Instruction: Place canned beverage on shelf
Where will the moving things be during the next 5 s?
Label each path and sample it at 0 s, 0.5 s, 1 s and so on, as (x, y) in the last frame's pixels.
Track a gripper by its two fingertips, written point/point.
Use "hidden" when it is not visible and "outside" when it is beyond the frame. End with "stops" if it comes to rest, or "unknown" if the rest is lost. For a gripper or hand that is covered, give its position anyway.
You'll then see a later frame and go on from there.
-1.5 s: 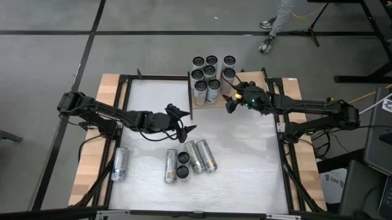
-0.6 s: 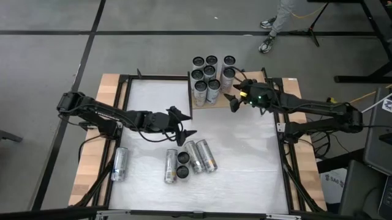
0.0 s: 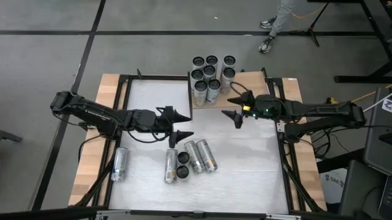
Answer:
silver beverage can: (183, 173) (183, 173) (183, 173) (183, 173) (183, 173) (183, 173) (184, 175) (184, 176) (185, 177) (196, 180) (208, 168)
silver beverage can: (206, 156) (206, 156) (206, 156) (206, 156) (206, 156) (208, 155) (211, 154) (214, 153) (214, 153) (212, 154) (211, 154)
robot's left gripper: (192, 120)/(194, 133) (192, 124)/(193, 138) (182, 140)/(183, 158) (174, 163)/(178, 179) (176, 169)/(180, 184) (181, 164)/(187, 179) (184, 169)/(188, 184) (184, 169)/(189, 183) (186, 172)/(188, 182) (195, 178)/(198, 189) (218, 159)/(221, 170)
robot's right gripper: (222, 111)/(227, 101) (222, 123)/(227, 112) (219, 140)/(223, 128) (222, 152)/(224, 139) (223, 154)/(225, 140) (223, 153)/(225, 140) (223, 153)/(225, 140) (223, 153)/(225, 140) (223, 153)/(225, 140) (223, 153)/(225, 140) (234, 147)/(233, 133)

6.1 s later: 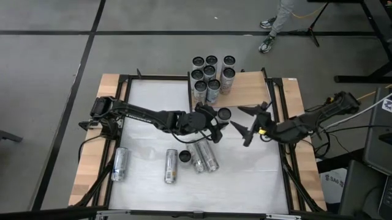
silver beverage can: (223, 118) (223, 122) (222, 125) (222, 125) (222, 125) (222, 125) (222, 125) (224, 122) (227, 116) (229, 108) (231, 98)
robot's left gripper: (221, 113)/(227, 121) (222, 116)/(227, 125) (222, 119)/(227, 129) (221, 119)/(227, 128) (221, 119)/(226, 128) (221, 120)/(226, 129) (221, 119)/(227, 129) (220, 118)/(228, 130) (218, 119)/(226, 133) (214, 127)/(221, 141) (214, 127)/(221, 142)
robot's right gripper: (231, 121)/(238, 108) (223, 121)/(227, 108) (221, 128)/(224, 114) (223, 125)/(226, 111) (223, 127)/(226, 113) (219, 130)/(222, 115) (219, 127)/(222, 117) (219, 128)/(222, 117) (225, 120)/(227, 109) (227, 109)/(229, 98) (230, 95)/(232, 86)

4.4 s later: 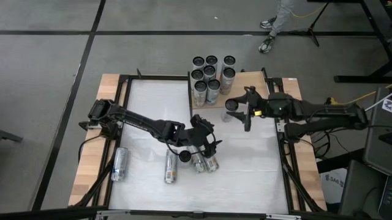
silver beverage can: (229, 111) (231, 99) (231, 94) stops
robot's right gripper: (227, 111)/(229, 101) (230, 97)/(232, 87) (228, 94)/(230, 85) (226, 93)/(228, 84) (226, 91)/(229, 82) (226, 91)/(229, 82) (226, 91)/(229, 82) (226, 92)/(230, 81) (229, 91)/(232, 79) (236, 89)/(240, 76) (235, 104)/(235, 91)

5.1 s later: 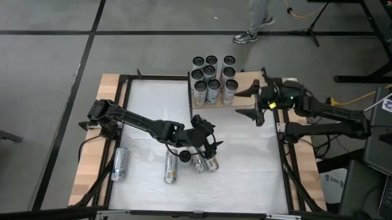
silver beverage can: (171, 166) (171, 166) hidden (171, 166) (171, 166) (171, 166) (171, 166) (171, 165) (171, 163) (175, 153) (178, 143)
robot's left gripper: (215, 126)/(222, 141) (213, 126)/(220, 142) (181, 145)/(190, 160) (163, 162)/(176, 172) (161, 165)/(176, 170) (164, 163)/(178, 167) (165, 163)/(177, 167) (166, 163)/(175, 166) (167, 160)/(175, 162) (167, 152)/(175, 154) (170, 137)/(178, 140)
robot's right gripper: (235, 109)/(234, 95) (234, 126)/(230, 112) (232, 142)/(226, 128) (229, 147)/(223, 133) stops

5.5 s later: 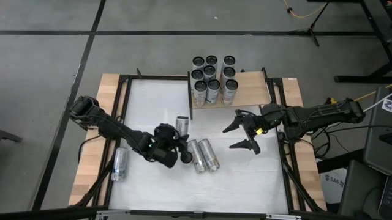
silver beverage can: (181, 133) (189, 126) (194, 123) (198, 124) (202, 128) (208, 132) (208, 132) (210, 132) (219, 130) (227, 128) (231, 127)
robot's left gripper: (179, 131)/(187, 135) (186, 124)/(194, 128) (193, 121)/(201, 126) (198, 122)/(204, 130) (202, 124)/(208, 133) (208, 128)/(213, 138) (209, 128)/(214, 137) (208, 128)/(214, 139) (207, 127)/(214, 139) stops
robot's right gripper: (229, 146)/(223, 133) (229, 146)/(223, 132) (226, 141)/(222, 125) (222, 126)/(224, 111) (221, 125)/(222, 111) (219, 128)/(219, 115) (211, 132)/(210, 119) (209, 130)/(208, 121) (212, 130)/(211, 121) (224, 125)/(225, 116) (224, 123)/(228, 113)

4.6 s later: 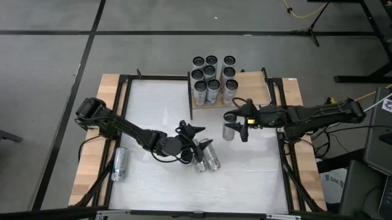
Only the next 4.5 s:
robot's right gripper: (225, 123)/(227, 114) (225, 123)/(230, 114) (232, 124)/(238, 117) (231, 123)/(238, 117) (229, 125)/(237, 119) (228, 127)/(236, 120) (227, 130)/(236, 121) (224, 134)/(234, 123) (221, 135)/(231, 121) (223, 131)/(234, 118)

